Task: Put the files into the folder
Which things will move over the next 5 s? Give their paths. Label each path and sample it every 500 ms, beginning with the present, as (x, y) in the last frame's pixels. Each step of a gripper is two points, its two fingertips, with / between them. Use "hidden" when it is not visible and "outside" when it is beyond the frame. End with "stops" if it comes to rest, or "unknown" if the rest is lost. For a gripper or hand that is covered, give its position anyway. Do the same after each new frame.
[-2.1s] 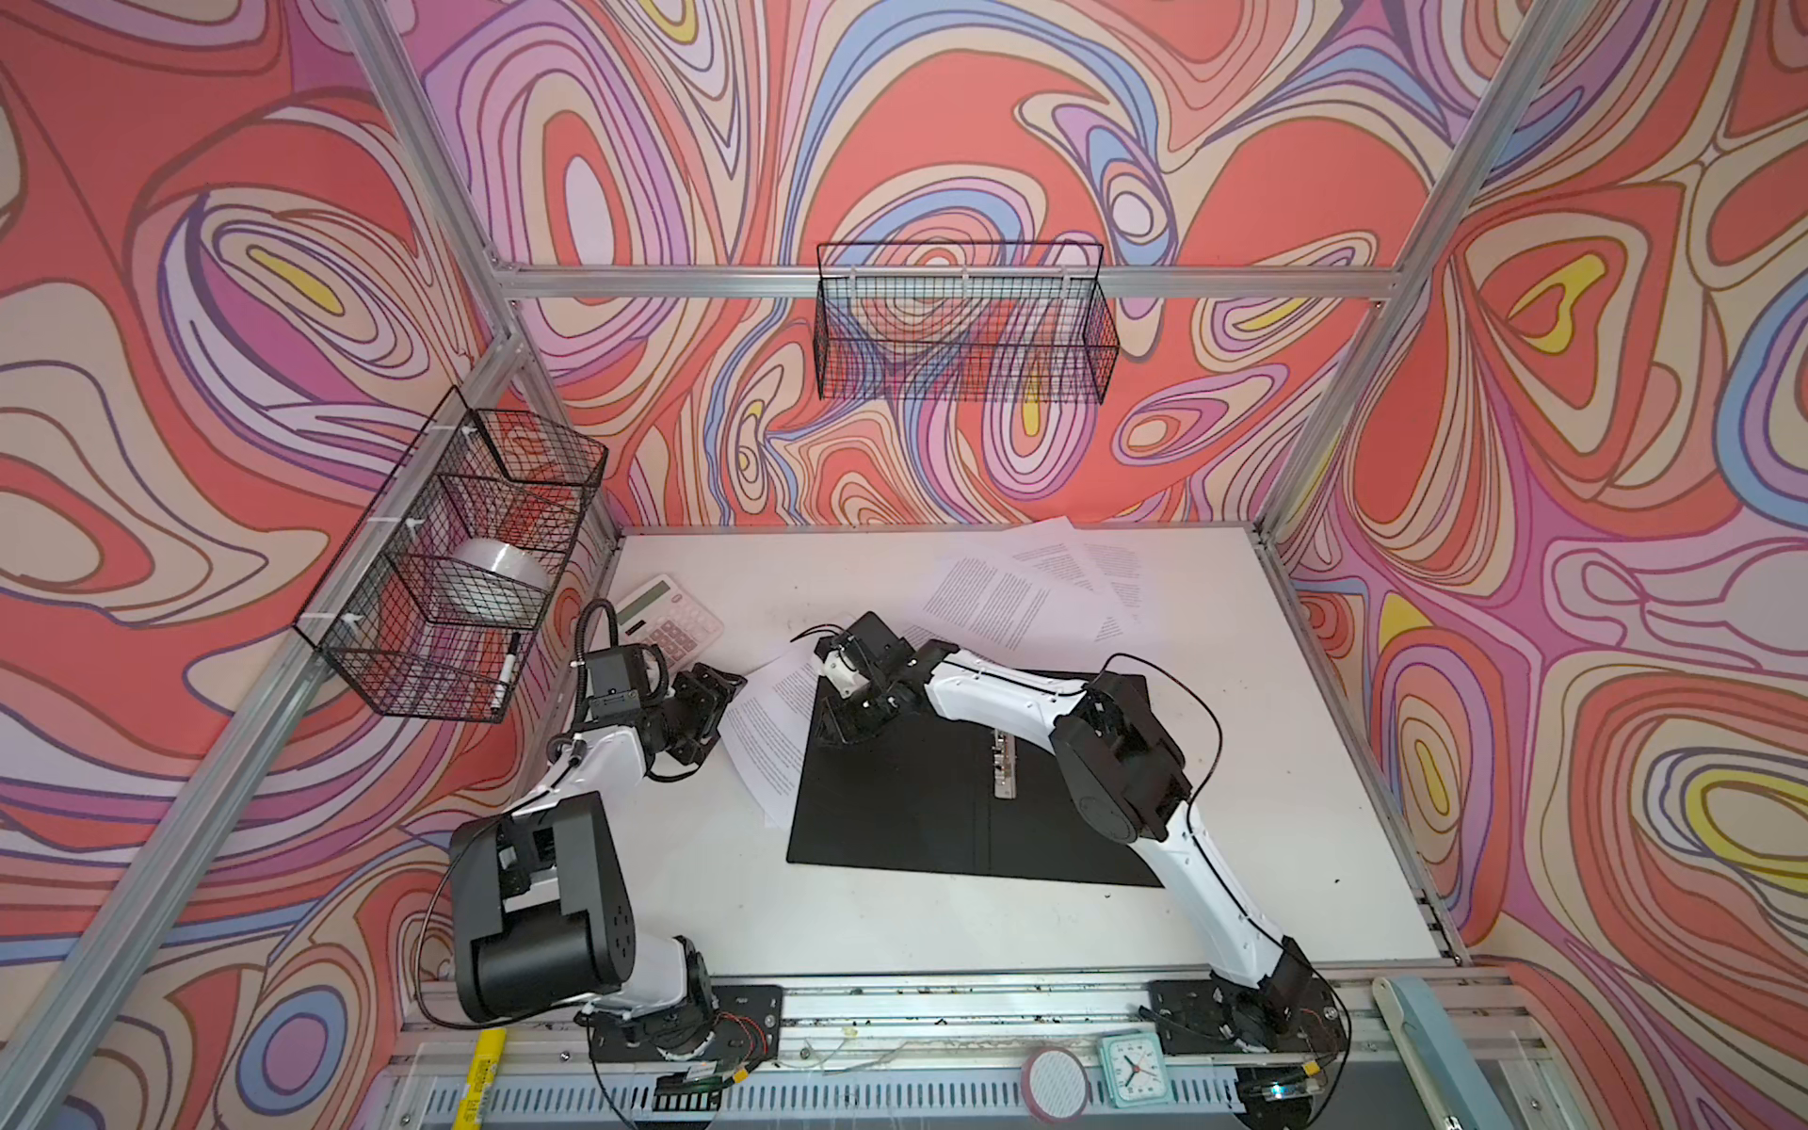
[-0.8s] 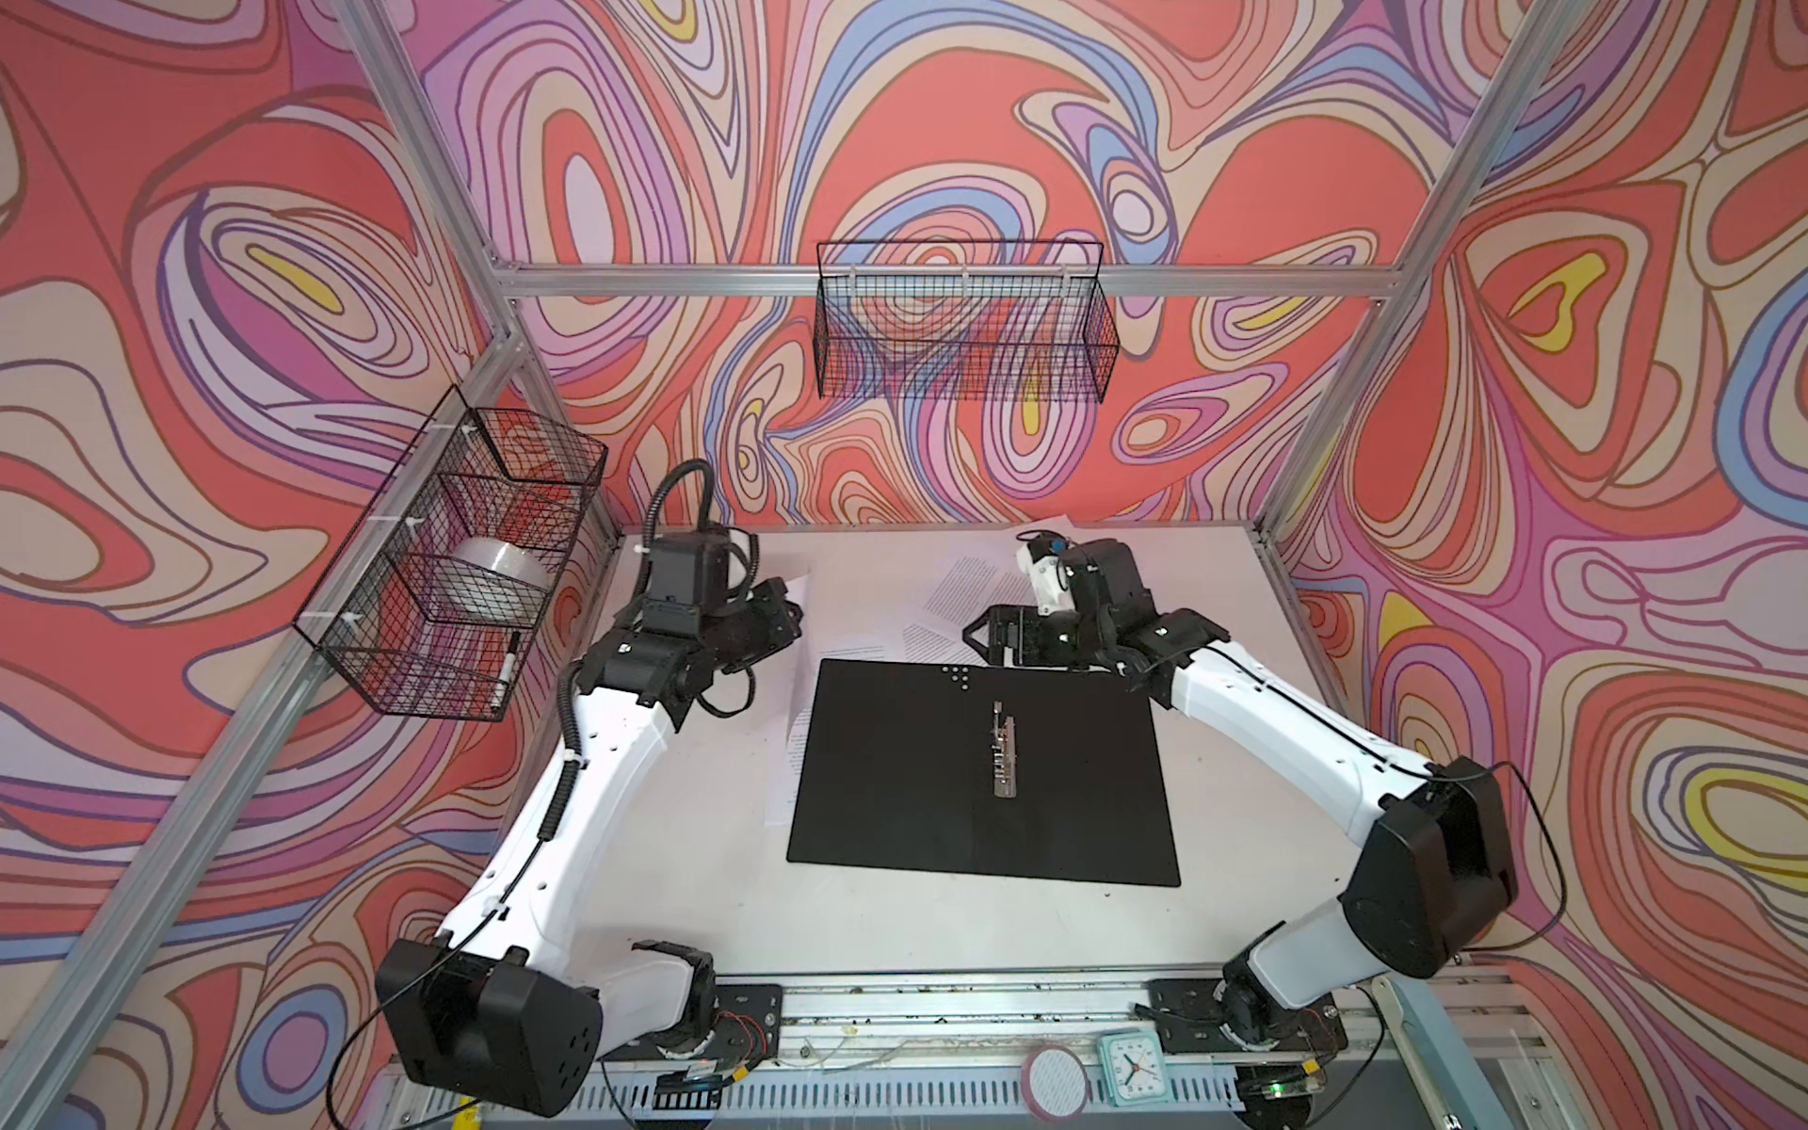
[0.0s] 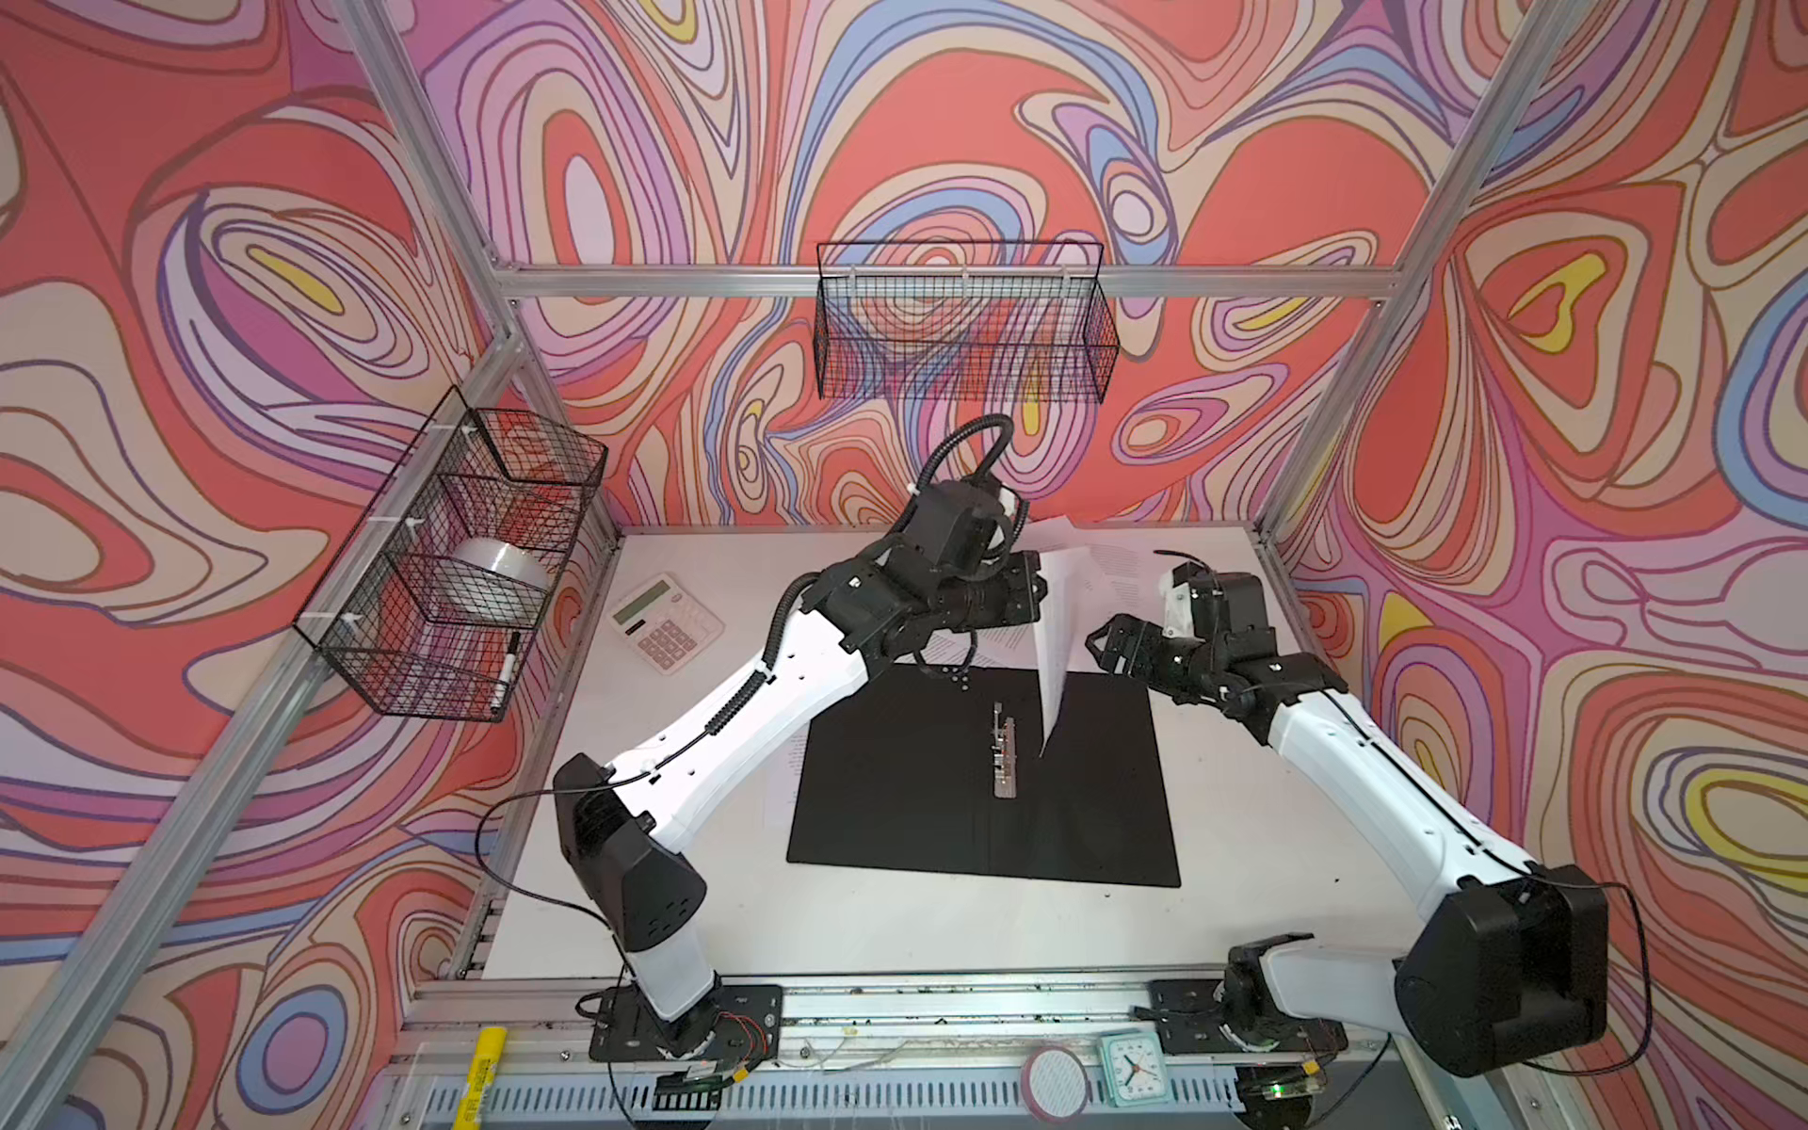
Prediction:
printed paper sheet: (1059, 641) (1020, 746) (1020, 743) (1020, 745) (1024, 745) (1030, 743) (1029, 734) (1046, 738) (1064, 746) (1081, 753) (1088, 756)
robot's left gripper: (1042, 589)/(1044, 589) (919, 733)/(921, 732) (920, 767)/(922, 766) (926, 776)/(928, 775) (932, 785)/(934, 783) (933, 790)/(937, 786) (875, 747)/(937, 726) (829, 714)/(901, 717) (814, 733)/(888, 753) (809, 747)/(882, 769) (811, 748)/(884, 771)
robot's right gripper: (1090, 640)/(1146, 663) (1086, 675)/(1139, 697) (1065, 730)/(1109, 755) (1047, 748)/(1072, 771) (1058, 761)/(1068, 773) (1072, 762)/(1072, 762) (1079, 714)/(1079, 714) (1094, 727)/(1094, 727) (1122, 735)/(1122, 735) stops

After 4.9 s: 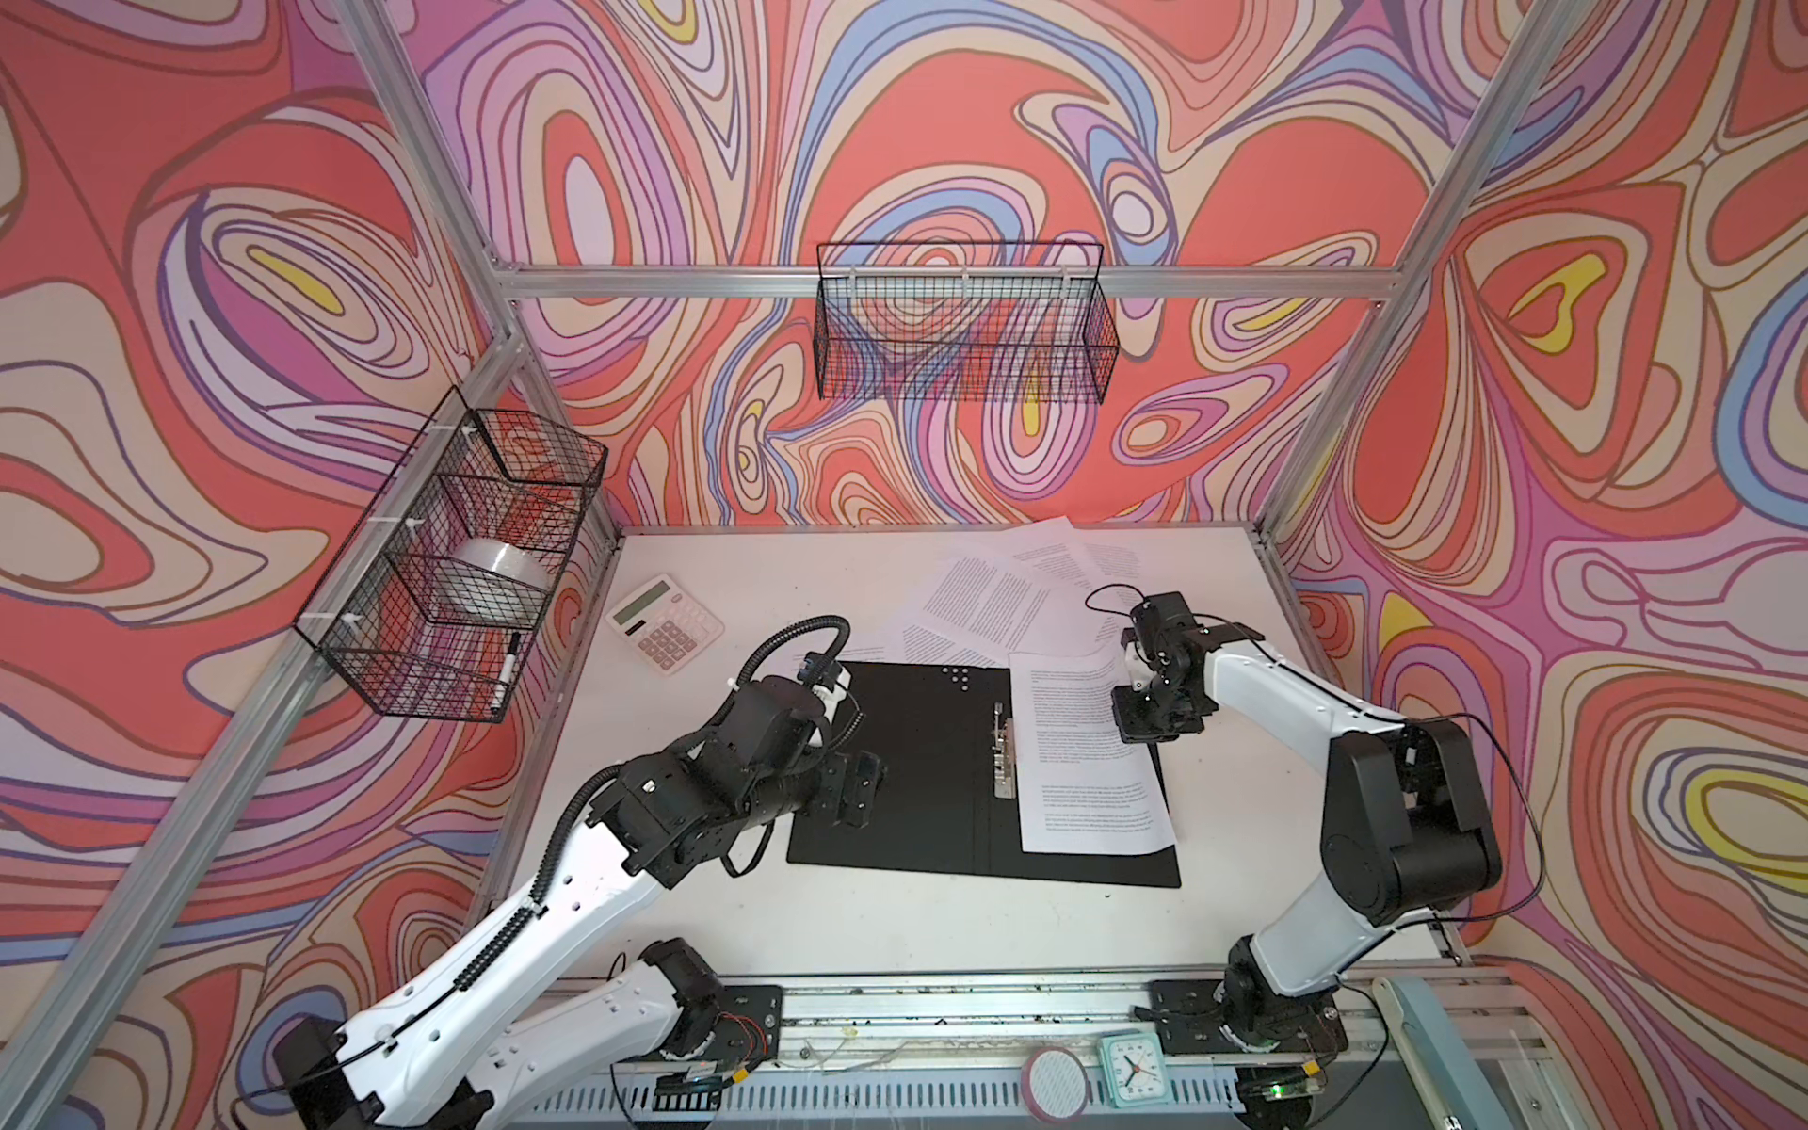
printed paper sheet: (1090, 757) (1082, 748) (1082, 732) (1091, 715) (1086, 701) (1083, 705) (1078, 732) (1079, 750) (1085, 754) stops
robot's right gripper: (1133, 735)/(1133, 735) (1115, 707)/(1115, 707) (1115, 701)/(1115, 701) (1111, 685)/(1111, 685) (1107, 669)/(1107, 669) (1106, 672)/(1106, 672) (1123, 712)/(1123, 712) (1124, 735)/(1124, 735) stops

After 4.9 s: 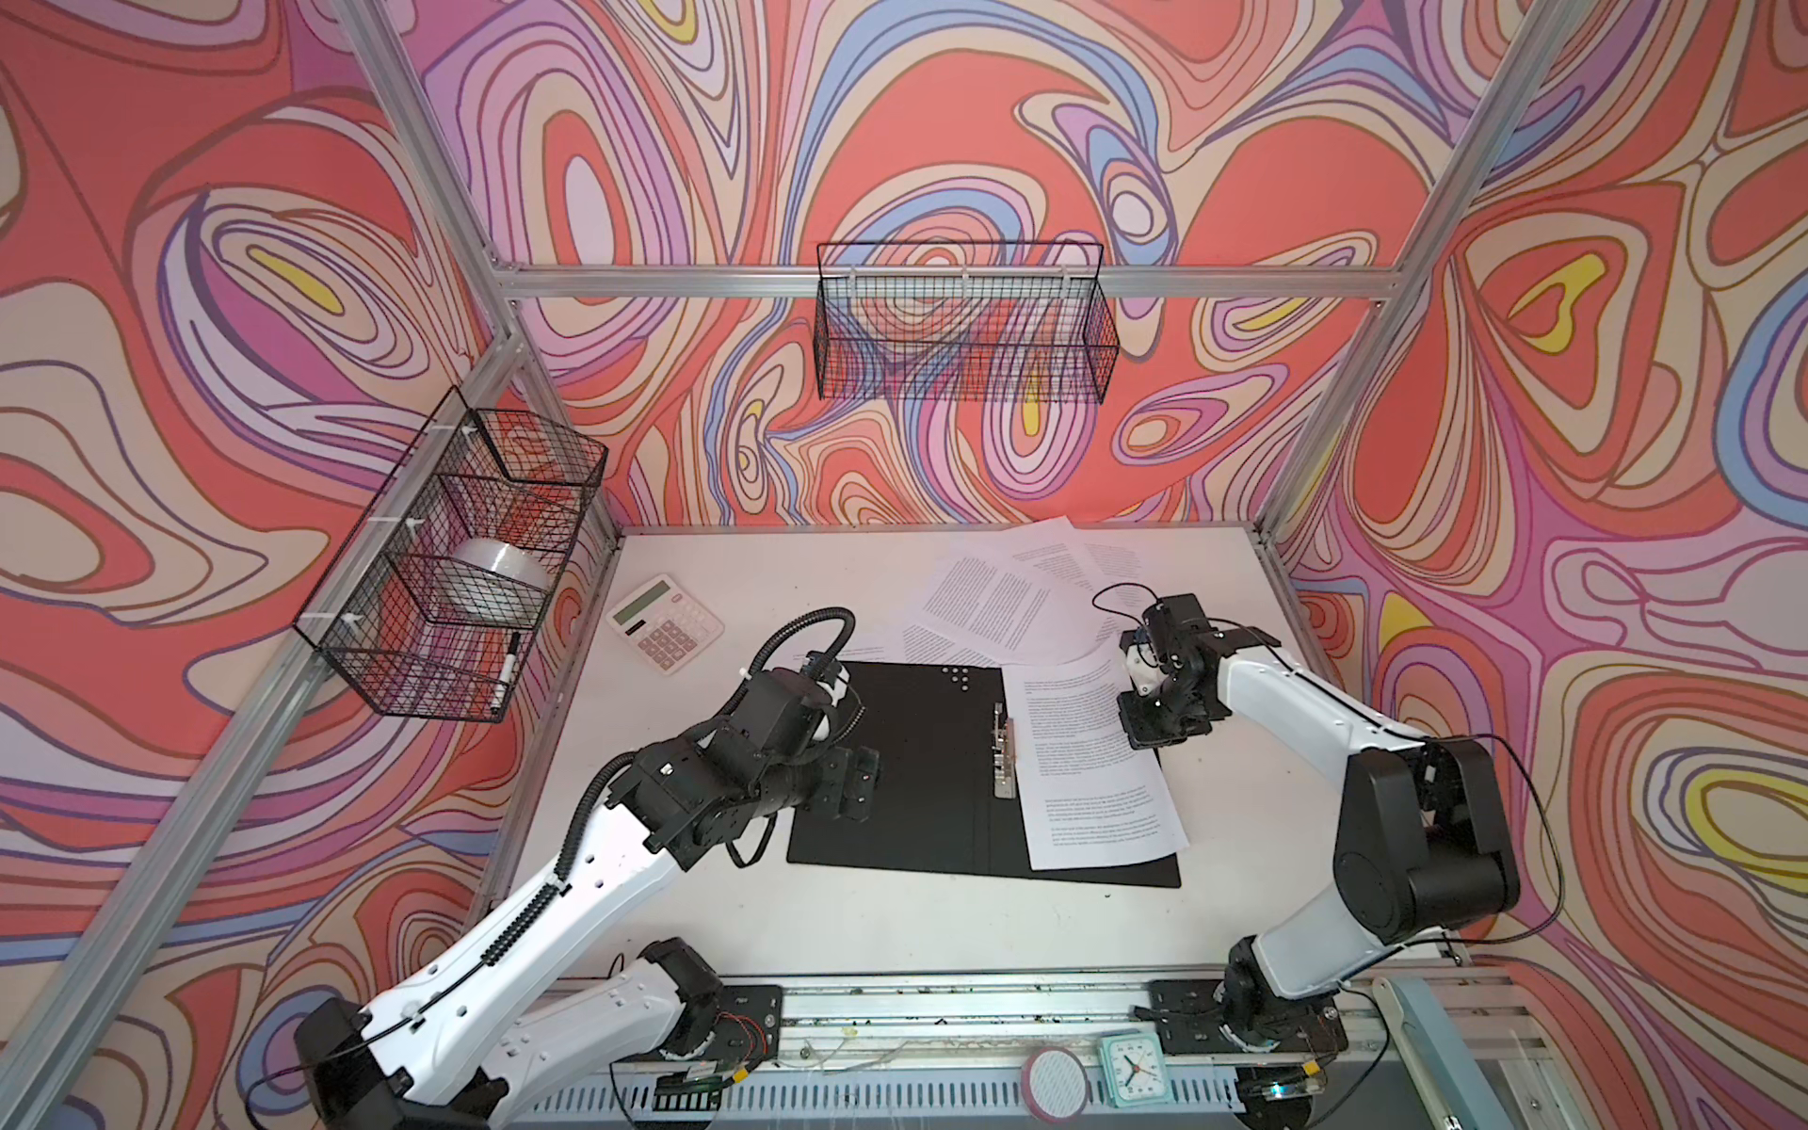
robot's left gripper: (806, 751)/(880, 771) (808, 752)/(881, 772) (809, 753)/(882, 773) (809, 753)/(881, 772) (811, 754)/(884, 775) (823, 761)/(893, 784) (819, 759)/(890, 782) (787, 750)/(861, 749) (755, 740)/(814, 705) (753, 646)/(807, 623) (765, 642)/(815, 621)
robot's right gripper: (1135, 739)/(1135, 739) (1124, 744)/(1124, 744) (1119, 752)/(1119, 752) (1119, 755)/(1119, 755) (1123, 752)/(1123, 752) (1113, 748)/(1134, 751) (1120, 716)/(1188, 726) (1087, 630)/(1130, 638) (932, 718)/(936, 717) (908, 733)/(911, 732) (903, 739)/(906, 738)

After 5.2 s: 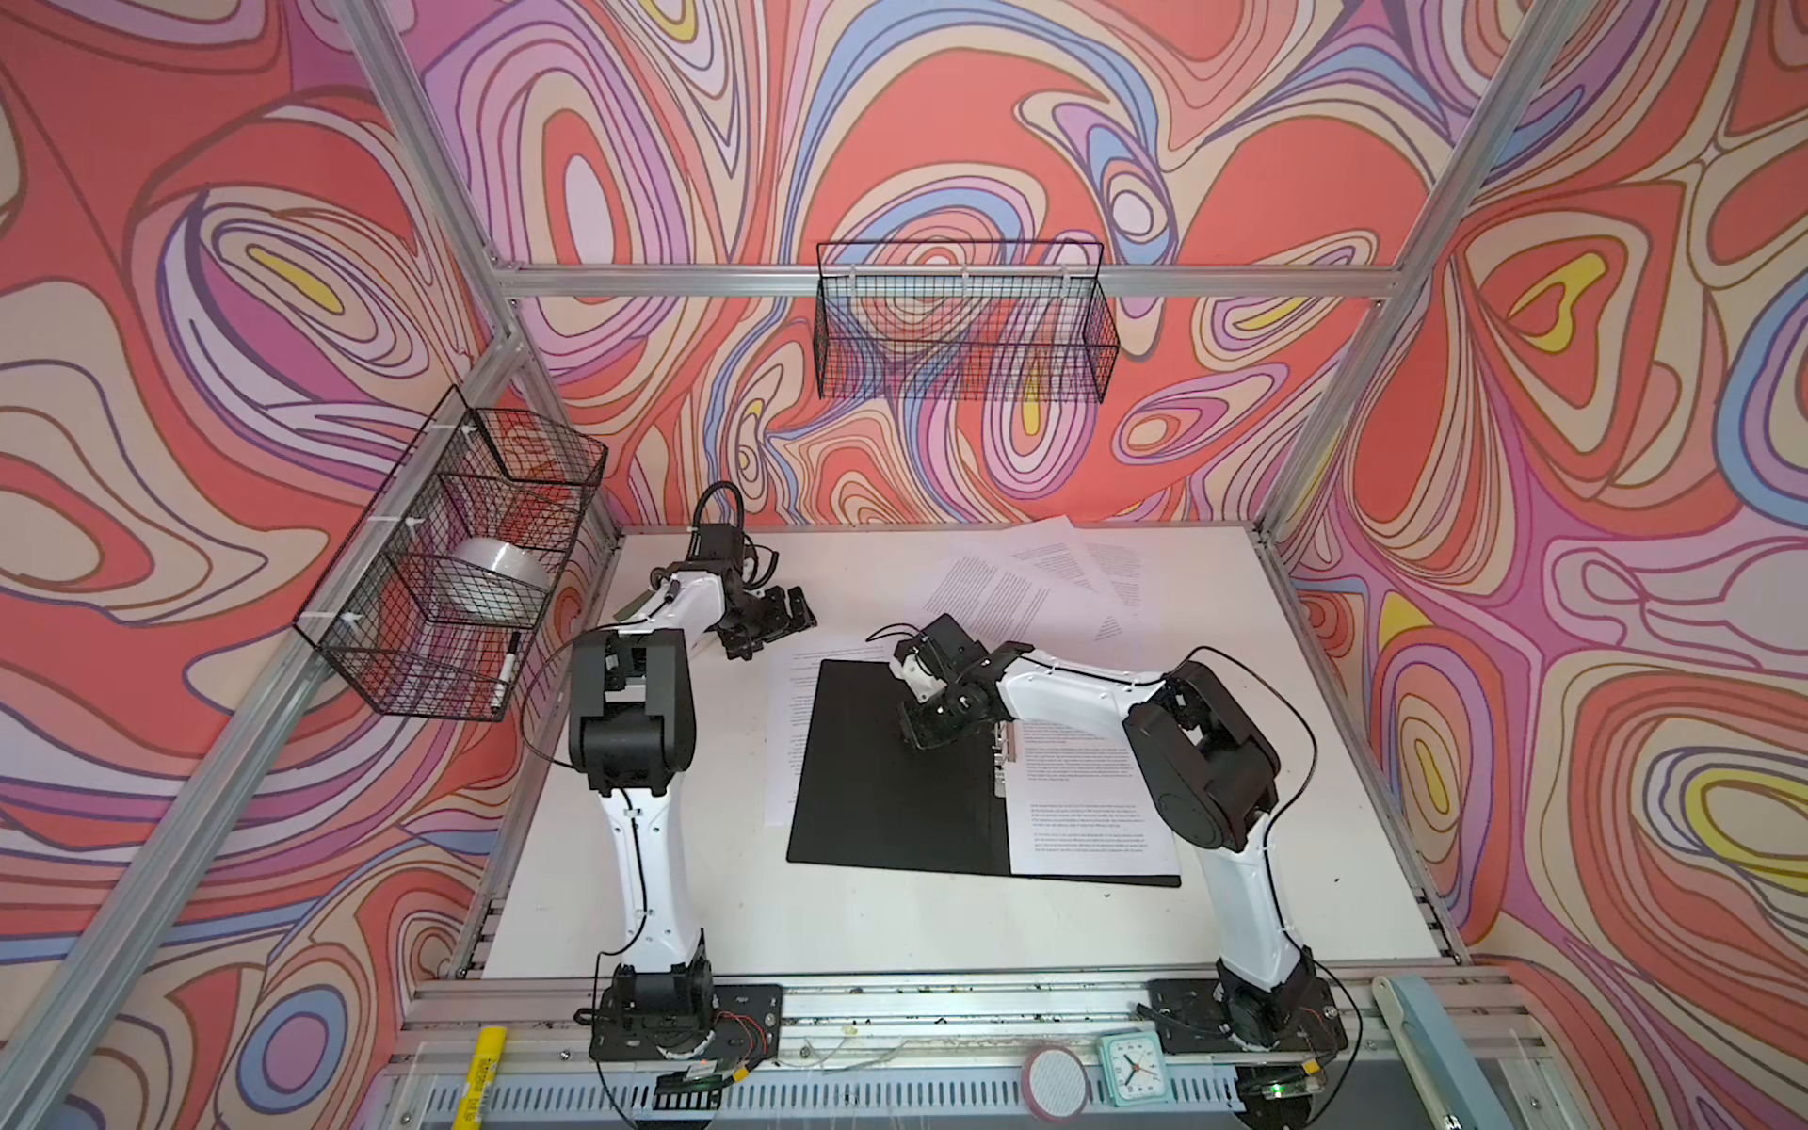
printed paper sheet: (836, 729) (836, 729) (836, 728) (833, 725) (822, 717) (779, 694) (896, 690) (1014, 685) (1013, 720) (987, 751) (984, 755)
robot's left gripper: (766, 644)/(815, 623) (778, 652)/(824, 629) (785, 693)/(828, 662) (784, 704)/(807, 687) (789, 693)/(791, 692) (716, 656)/(718, 655) (847, 661)/(850, 661) (1034, 659)/(1037, 659) (957, 683)/(960, 682) (925, 707)/(927, 707) (923, 718)/(925, 718)
robot's right gripper: (903, 743)/(907, 742) (896, 746)/(899, 745) (886, 747)/(889, 746) (882, 749)/(885, 749) (871, 750)/(890, 745) (876, 746)/(913, 736) (976, 654)/(1025, 654) (1111, 643)/(1166, 666) (1104, 660)/(1155, 680) (1058, 706)/(1097, 723) (1031, 718)/(1057, 731)

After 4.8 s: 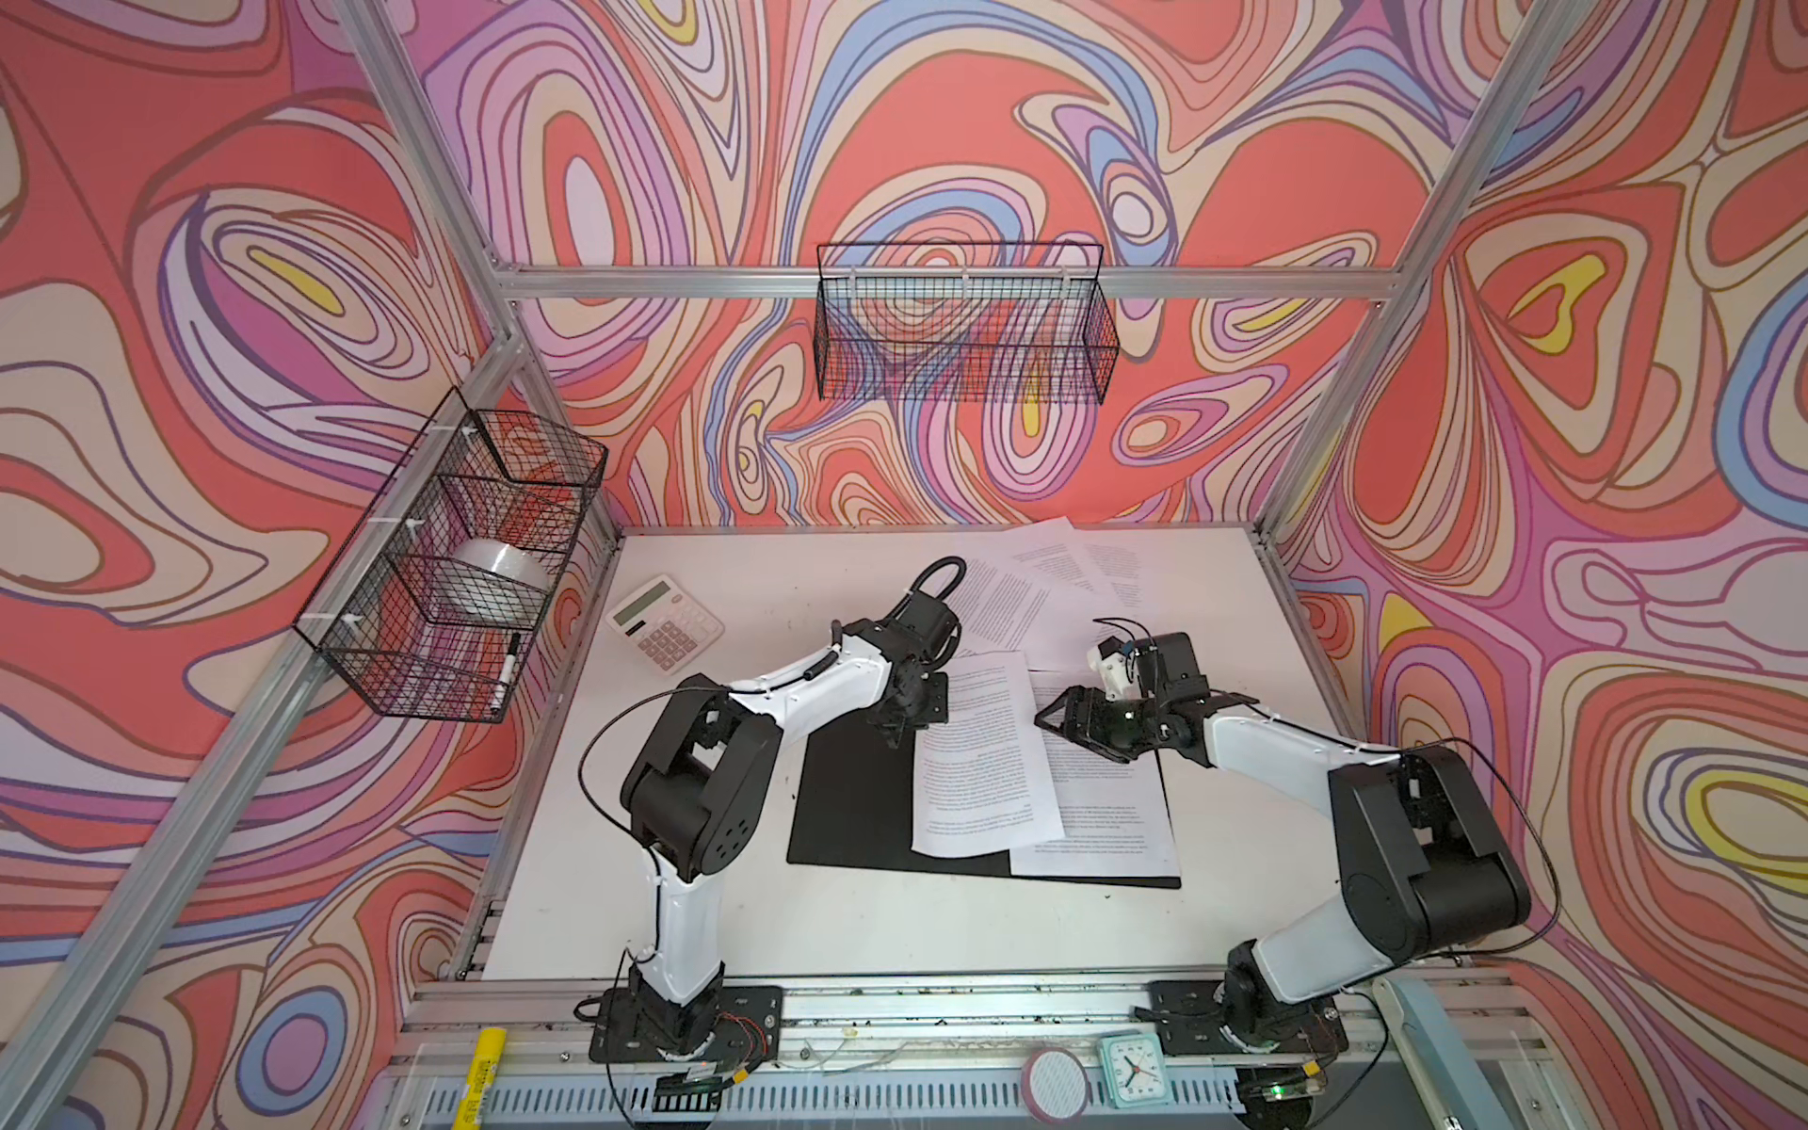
printed paper sheet: (983, 754) (986, 756) (988, 757) (1006, 752) (1027, 747) (1062, 743) (1092, 761) stops
robot's left gripper: (922, 717)/(924, 717) (927, 721)/(929, 721) (929, 722)/(931, 722) (926, 727)/(928, 727) (933, 715)/(941, 714) (881, 700)/(925, 699) (847, 716)/(908, 724) (847, 724)/(915, 735) stops
robot's right gripper: (1036, 720)/(1068, 735) (1027, 726)/(1043, 735) (1028, 727)/(1038, 733) (1032, 731)/(1035, 732) (1051, 728)/(1051, 728) (1118, 718)/(1118, 718) (1160, 721)/(1160, 721) (1153, 730)/(1153, 730) (1142, 728)/(1142, 728) stops

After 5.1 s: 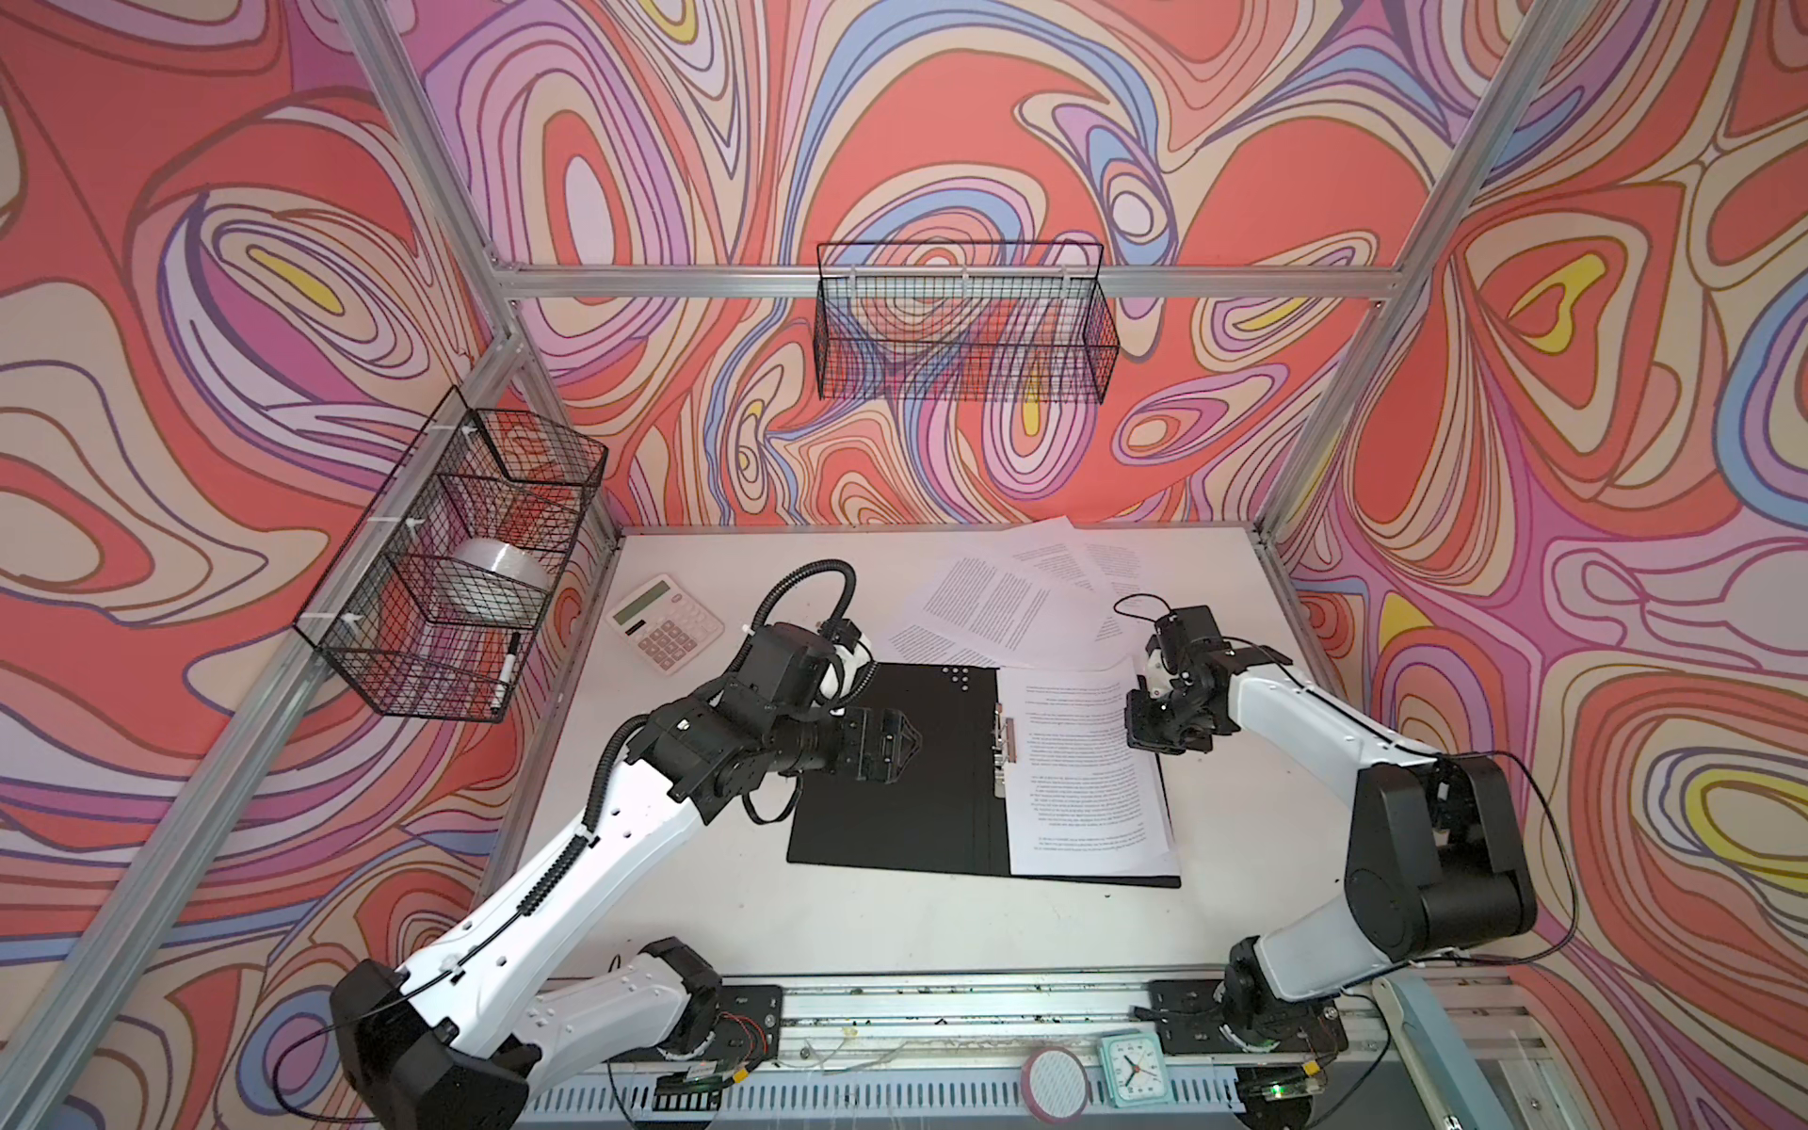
printed paper sheet: (1085, 768) (1085, 769) (1085, 771) (1085, 771) (1085, 771) (1033, 792) (979, 802) stops
open black folder: (986, 771) (986, 771) (986, 771) (986, 771) (986, 771) (932, 789) (878, 799) stops
robot's left gripper: (847, 731)/(918, 742) (845, 730)/(915, 740) (841, 729)/(912, 735) (852, 740)/(920, 740) (877, 759)/(942, 750) (841, 753)/(901, 727) (834, 764)/(892, 733) (799, 688)/(849, 648) (776, 673)/(820, 632) (786, 678)/(830, 637) (803, 669)/(847, 630)
robot's right gripper: (1137, 741)/(1137, 741) (1135, 744)/(1135, 744) (1123, 742)/(1155, 749) (1125, 701)/(1187, 723) (1100, 686)/(1152, 706) (1075, 702)/(1120, 723) (1018, 715)/(1062, 732) (984, 664)/(1023, 672) (915, 644)/(948, 647) (902, 639)/(934, 643) (885, 634)/(916, 638)

